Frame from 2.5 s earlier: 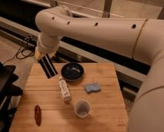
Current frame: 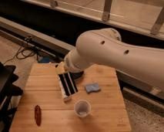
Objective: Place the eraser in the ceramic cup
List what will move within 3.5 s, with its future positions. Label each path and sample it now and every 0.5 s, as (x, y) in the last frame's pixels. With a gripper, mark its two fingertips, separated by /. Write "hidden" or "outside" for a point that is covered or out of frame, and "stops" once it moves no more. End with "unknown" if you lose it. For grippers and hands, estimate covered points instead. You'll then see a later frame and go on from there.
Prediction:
black and white striped eraser: (68, 84) (74, 86) (75, 99) (77, 103) (78, 107) (80, 110) (82, 110) (84, 110)
robot's right gripper: (65, 72)/(68, 71) (72, 74)/(75, 73) (73, 88)/(76, 87) (73, 95)/(76, 94) (77, 98)/(79, 98) (78, 100)/(81, 100) (75, 100)/(89, 101) (72, 99)/(92, 100)

